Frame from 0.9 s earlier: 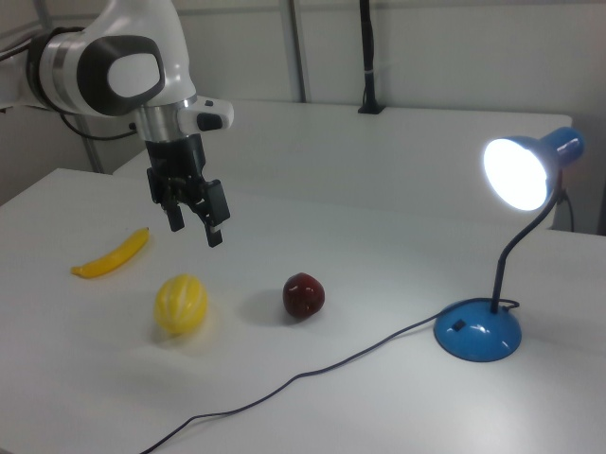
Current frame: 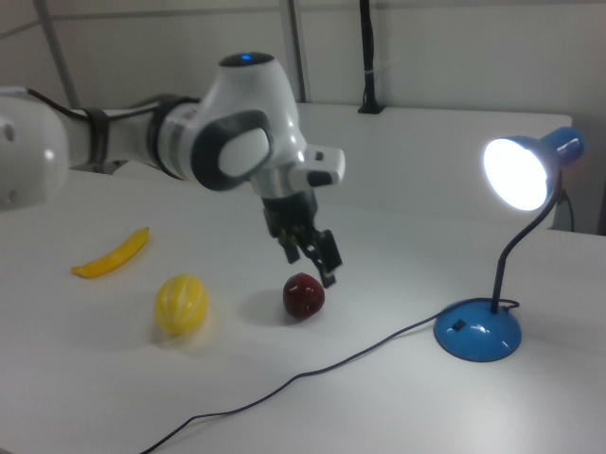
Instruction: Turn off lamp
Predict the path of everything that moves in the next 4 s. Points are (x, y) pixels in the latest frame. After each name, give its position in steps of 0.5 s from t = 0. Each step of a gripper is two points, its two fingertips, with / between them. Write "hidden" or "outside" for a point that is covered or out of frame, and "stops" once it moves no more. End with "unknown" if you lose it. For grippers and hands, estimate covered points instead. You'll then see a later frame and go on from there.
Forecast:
robot gripper: (294, 260)/(329, 284) (377, 292)/(395, 307) (409, 302)/(422, 313) (433, 309)/(441, 316) (451, 314)/(455, 319) (453, 319)/(458, 323) (456, 323)/(460, 327) (375, 302)/(382, 306) (268, 272)/(277, 278)

